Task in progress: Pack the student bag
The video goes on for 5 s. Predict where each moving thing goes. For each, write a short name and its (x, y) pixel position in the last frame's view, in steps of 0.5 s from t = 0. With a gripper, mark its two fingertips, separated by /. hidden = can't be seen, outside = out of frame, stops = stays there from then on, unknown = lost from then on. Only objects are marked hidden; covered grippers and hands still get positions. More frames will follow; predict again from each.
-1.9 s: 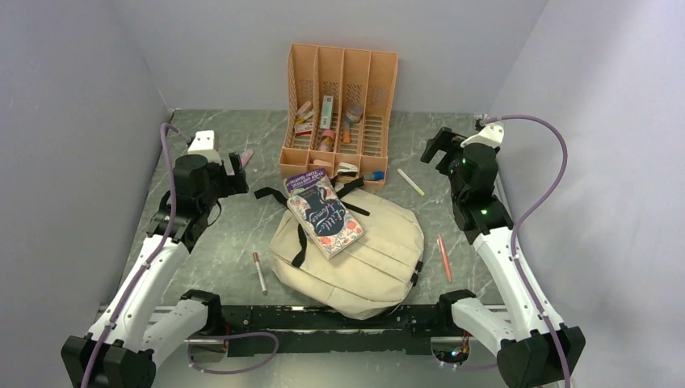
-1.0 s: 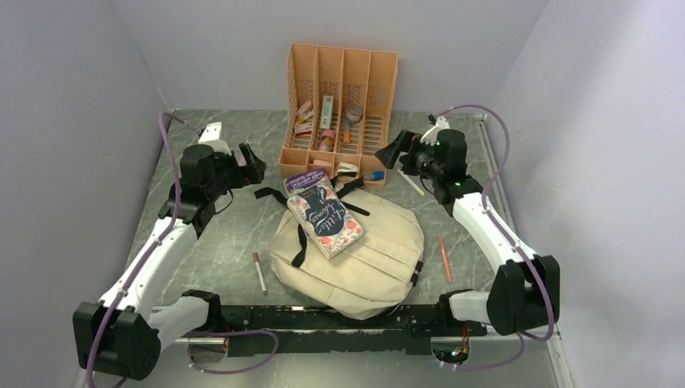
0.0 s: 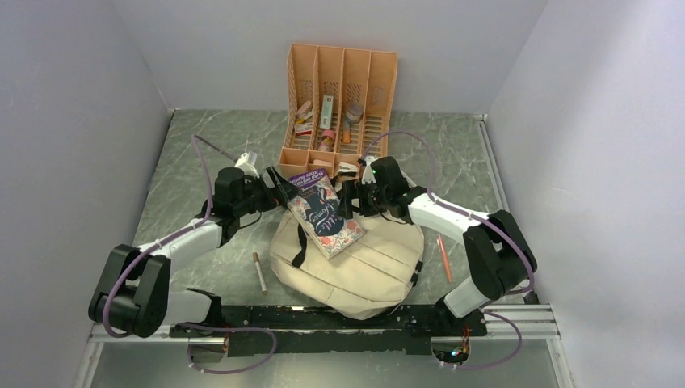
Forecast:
dark floral book: (325, 218) (325, 218) (326, 218) (326, 219) (326, 221) (337, 208) (351, 191) (407, 147) (424, 145) (430, 145) (432, 149)
robot's left gripper: (282, 197)/(301, 190) (281, 215)/(301, 209) (293, 212)/(303, 209) (294, 211)/(304, 209) (294, 211)/(305, 209) (295, 211)/(306, 209) (275, 174)/(301, 172) (252, 164)/(282, 162) (249, 168)/(279, 167) stops
robot's right gripper: (337, 213)/(360, 209) (336, 227)/(358, 223) (338, 227)/(357, 227) (341, 224)/(354, 226) (337, 226)/(349, 229) (338, 233)/(344, 235) (363, 200)/(368, 200) (412, 158)/(418, 161) (426, 152)/(431, 155) (433, 149)/(438, 157) (454, 140)/(470, 159)

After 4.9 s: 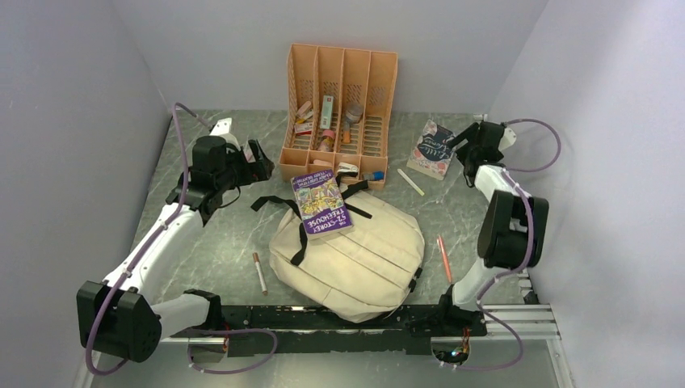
robot's left gripper: (245, 169)/(273, 165) (272, 184)/(297, 181) (284, 204)/(305, 200) (285, 204)/(301, 200) (286, 202)/(302, 199) (286, 199)/(303, 196) (284, 197)/(303, 194) (291, 201)/(307, 199) stops
robot's right gripper: (453, 143)/(469, 162) (382, 154)/(401, 163) (341, 205)/(356, 209) (340, 213)/(355, 218) (334, 214)/(341, 218) (335, 211)/(339, 213) (337, 206)/(341, 207) (332, 208)/(341, 209) (327, 204)/(341, 205) (336, 206)/(352, 208) (333, 219)/(345, 223)

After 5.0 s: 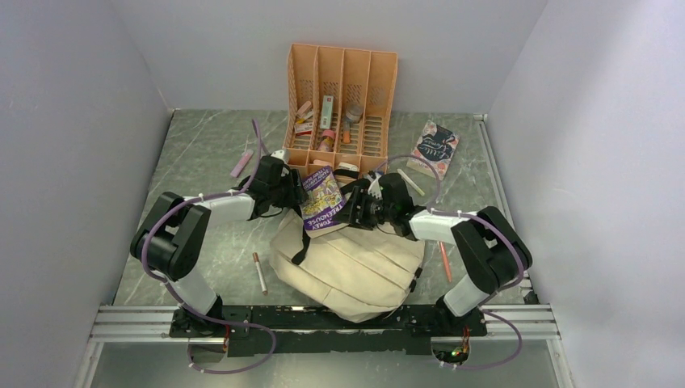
purple book: (324, 201) (326, 198) (397, 123) (434, 133) (440, 137) (441, 146) (442, 152) stops
robot's left gripper: (295, 200)/(309, 198) (287, 199)/(308, 196) (259, 146)/(288, 144) (248, 156)/(278, 153) (243, 157)/(272, 153) (246, 160)/(274, 156) (261, 164)/(289, 163) (293, 176)/(320, 186) (311, 193)/(336, 207) (322, 203)/(345, 221) (353, 206)/(379, 231)
robot's right gripper: (332, 219)/(343, 223) (338, 208)/(342, 209) (401, 147)/(406, 148) (441, 148)/(445, 152) (438, 147)/(440, 151) (445, 156)/(458, 176) (419, 153)/(441, 170) (405, 215)/(431, 227) (399, 229)/(423, 243) (401, 235)/(404, 237) (388, 201)/(388, 201)

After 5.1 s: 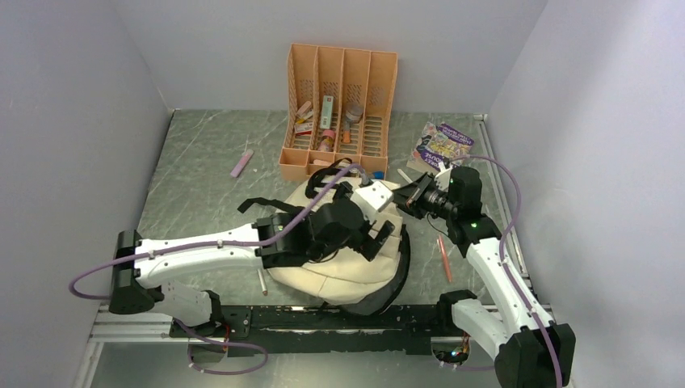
beige backpack: (339, 242) (346, 232) (348, 229) (348, 228) (348, 227) (349, 225) (346, 221) (341, 214) (337, 200) stops
robot's left gripper: (359, 209)/(386, 235) (366, 232)/(394, 255) (375, 243)/(406, 265) (381, 250)/(410, 272) (380, 251)/(391, 259) (368, 247)/(369, 248) (347, 214)/(348, 214) (325, 181)/(325, 181) (313, 150)/(314, 150) stops
robot's right gripper: (385, 194)/(385, 195) (385, 175)/(385, 175) (385, 174)/(385, 174) (385, 174)/(385, 175) (386, 174)/(386, 175) (390, 165)/(392, 170) (402, 156)/(414, 164) (420, 160)/(438, 167) (406, 197)/(426, 209) (382, 218)/(395, 230) (373, 216)/(380, 224)

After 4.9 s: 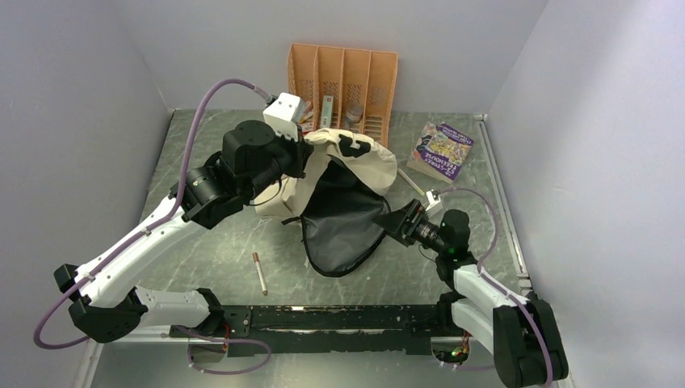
beige backpack: (335, 197) (335, 194) (339, 182) (344, 186) (357, 221) (342, 235) (332, 237) stops
robot's left gripper: (312, 145)/(312, 146) (308, 144)/(308, 144) (291, 145)/(291, 145) (288, 163)/(289, 163) (292, 215)/(292, 215) (269, 220)/(286, 221) (259, 205)/(284, 206) (266, 201)/(293, 205) (273, 211)/(299, 215) (257, 190)/(284, 191) (269, 191)/(292, 195)
robot's right gripper: (374, 218)/(381, 227) (377, 210)/(378, 211) (383, 179)/(383, 179) (393, 179)/(393, 179) (399, 193)/(399, 193) (355, 200)/(357, 201) (315, 190)/(327, 194) (335, 178)/(349, 179) (355, 205)/(374, 206) (369, 229)/(394, 237) (372, 242)/(394, 254)

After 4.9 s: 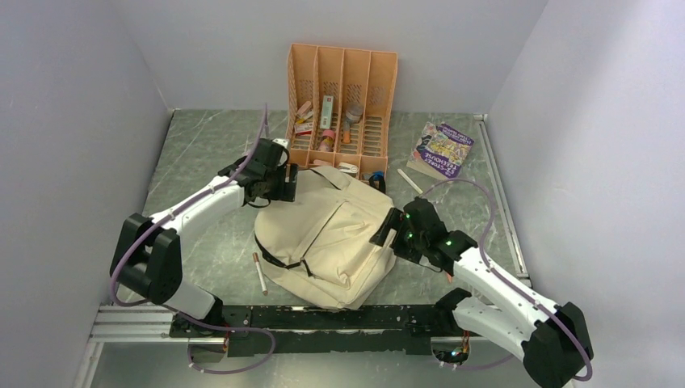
beige backpack: (329, 238) (334, 230) (344, 212) (343, 186) (330, 193) (329, 221) (330, 232) stops
robot's left gripper: (268, 192)/(292, 195) (282, 197)/(285, 197) (296, 185)/(296, 185) (309, 198)/(309, 198) (307, 186)/(308, 186) (316, 202)/(316, 202) (343, 213)/(344, 213) (352, 224)/(370, 230) (353, 240)/(372, 248) (338, 255)/(359, 265) (339, 267)/(358, 278)
robot's right gripper: (372, 240)/(394, 251) (378, 247)/(384, 250) (389, 191)/(389, 191) (372, 146)/(372, 146) (357, 158)/(357, 158) (373, 199)/(377, 198) (378, 193)/(400, 193) (389, 189)/(411, 192) (364, 195)/(383, 196) (355, 184)/(373, 186) (337, 189)/(355, 187)

